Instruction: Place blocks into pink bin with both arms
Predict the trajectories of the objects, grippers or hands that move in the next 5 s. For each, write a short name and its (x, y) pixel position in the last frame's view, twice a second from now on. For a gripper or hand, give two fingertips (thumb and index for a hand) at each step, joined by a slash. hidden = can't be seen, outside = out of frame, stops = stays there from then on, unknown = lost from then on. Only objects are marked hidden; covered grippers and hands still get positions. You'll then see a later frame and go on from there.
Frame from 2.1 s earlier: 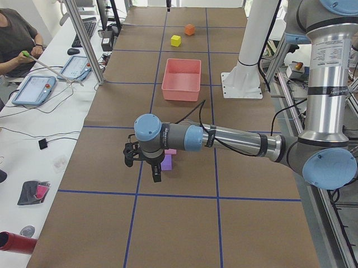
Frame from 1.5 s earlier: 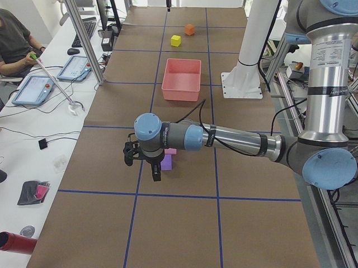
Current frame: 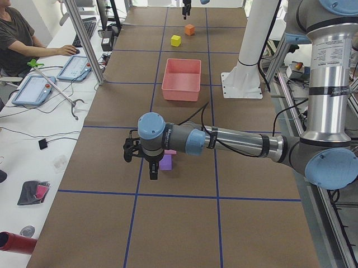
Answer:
orange block: (190, 30) (190, 30) (190, 30) (190, 30) (190, 30) (188, 30) (185, 31) (182, 32) (183, 42) (184, 52) (185, 61)
hand (person's left) on the right: (45, 51)/(48, 52) (45, 51)/(48, 52) (46, 50)/(49, 52) (62, 40)/(66, 41) (77, 31)/(83, 30) (75, 33)/(80, 32) (59, 42)/(63, 43) (46, 50)/(50, 51) (61, 40)/(65, 39) (75, 29)/(79, 28) (88, 20)/(93, 17)
robot's left gripper: (154, 176)/(155, 156) (153, 174)/(155, 155) (152, 174)/(154, 155) (152, 174)/(154, 155) (151, 174)/(154, 155) (151, 174)/(154, 155) (151, 173)/(153, 154) (152, 159)/(154, 142) (160, 147)/(162, 132) (166, 144)/(168, 131) (168, 145)/(170, 131)
robot's right gripper: (185, 20)/(189, 16) (189, 22)/(193, 18) (189, 24)/(194, 20) (188, 27)/(194, 23) (187, 29)/(193, 26) (187, 31)/(193, 28) (187, 31)/(191, 29) (178, 32)/(182, 30) (171, 36)/(176, 33) (181, 53)/(185, 50) (184, 63)/(188, 60)

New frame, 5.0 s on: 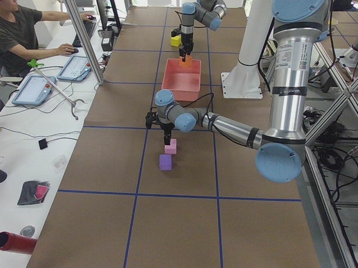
orange block: (185, 61) (187, 67) (188, 73) (189, 75) stops
pink block: (171, 147) (171, 147) (171, 147) (171, 133) (171, 106) (171, 80) (176, 75) (180, 79) (181, 80) (180, 83) (179, 89)
robot's left gripper: (168, 145)/(170, 131) (170, 148)/(172, 135) (171, 151)/(172, 138) (171, 150)/(172, 141) (171, 125)/(172, 117) (170, 82)/(169, 75) (179, 79)/(178, 73) (182, 82)/(182, 77) stops
robot's right gripper: (184, 62)/(188, 59) (187, 66)/(191, 63) (186, 67)/(192, 62) (179, 57)/(186, 52) (173, 42)/(178, 38) (175, 37)/(179, 32) (173, 34)/(177, 28) (173, 36)/(178, 30) (171, 39)/(176, 34) (172, 41)/(178, 36) (174, 42)/(180, 37)

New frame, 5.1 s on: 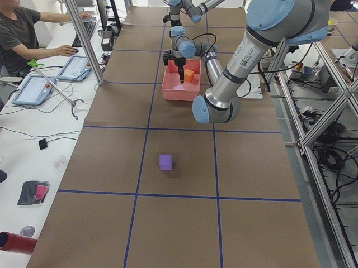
yellow block: (176, 41) (172, 41) (169, 40) (170, 50) (174, 59) (179, 66) (179, 69) (177, 70) stops
robot's left gripper: (182, 84)/(181, 76) (180, 81)/(179, 72) (172, 101)/(175, 91) (158, 130)/(164, 119) (152, 147)/(158, 134) (152, 148)/(158, 135) (152, 153)/(159, 140) (156, 163)/(161, 150) (155, 168)/(157, 154) (160, 164)/(160, 150) (164, 165)/(165, 151)
robot's right gripper: (174, 42)/(180, 37) (176, 43)/(180, 40) (170, 43)/(174, 40) (166, 48)/(172, 47) (176, 65)/(181, 62) (180, 69)/(185, 66) (178, 70)/(183, 67) (178, 71)/(183, 67) (175, 69)/(183, 64) (173, 65)/(181, 60) (172, 63)/(180, 58)

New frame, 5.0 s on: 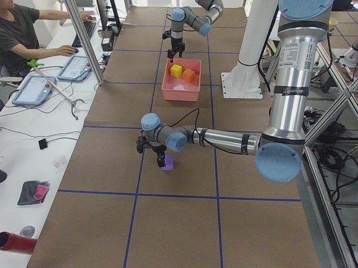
purple block: (167, 162) (167, 162) (168, 162) (167, 154) (166, 139) (165, 125) (175, 108) (184, 91) (191, 80) (191, 82) (190, 84)
hand (person's right) on the left: (72, 54)/(78, 50) (72, 54)/(78, 50) (72, 54)/(78, 50) (72, 54)/(78, 50) (73, 54)/(78, 50) (72, 54)/(78, 51) (57, 58)/(61, 57) (43, 61)/(45, 63) (32, 64)/(34, 68) stops
hand (person's left) on the right: (87, 20)/(92, 17) (70, 32)/(74, 32) (53, 45)/(57, 46) (45, 51)/(48, 52) stops
robot's left gripper: (164, 166)/(164, 151) (164, 163)/(165, 149) (167, 166)/(168, 152) (170, 168)/(170, 153) (170, 163)/(171, 154) (168, 128)/(168, 119) (179, 80)/(177, 73) (194, 80)/(192, 74) (194, 83)/(192, 77) (193, 84)/(191, 77) (187, 76)/(185, 65)
robot's right gripper: (172, 63)/(180, 58) (172, 63)/(180, 58) (171, 61)/(179, 56) (168, 55)/(175, 50) (166, 46)/(173, 42) (167, 41)/(173, 36) (168, 39)/(173, 33) (169, 37)/(174, 31) stops

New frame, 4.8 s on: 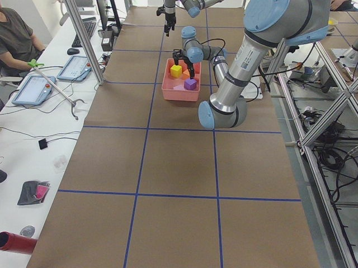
robot's left gripper: (191, 79)/(189, 70) (176, 86)/(176, 75) (149, 123)/(155, 110) (136, 156)/(143, 139) (138, 169)/(143, 151) (153, 184)/(156, 164) (157, 182)/(160, 162) (163, 184)/(166, 164) stops
robot's right gripper: (168, 37)/(173, 31) (167, 28)/(170, 23) (166, 16)/(168, 11) (166, 12)/(167, 8) (169, 12)/(171, 8) (170, 11)/(172, 8) (171, 11)/(173, 7) (173, 9)/(175, 6) stops

